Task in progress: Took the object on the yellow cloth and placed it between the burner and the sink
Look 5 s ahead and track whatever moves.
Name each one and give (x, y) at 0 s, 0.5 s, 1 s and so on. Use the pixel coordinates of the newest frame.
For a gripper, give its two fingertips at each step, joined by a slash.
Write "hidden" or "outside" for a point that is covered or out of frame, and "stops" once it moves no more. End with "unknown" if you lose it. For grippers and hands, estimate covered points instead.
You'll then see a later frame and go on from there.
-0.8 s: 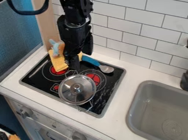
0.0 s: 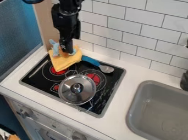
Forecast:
blue and brown plush toy: (63, 49) (63, 49) (63, 49) (63, 50) (64, 51) (65, 44) (82, 48) (105, 69) (114, 87) (115, 92) (116, 94)
black robot gripper: (67, 54)/(72, 46) (60, 54)/(65, 45) (53, 53)/(59, 45) (56, 53)/(60, 47) (59, 53)/(61, 50) (60, 46)/(62, 43) (76, 49)/(78, 46) (97, 70)/(99, 66) (105, 87)/(108, 83) (106, 94)/(110, 87) (105, 94)/(111, 84)

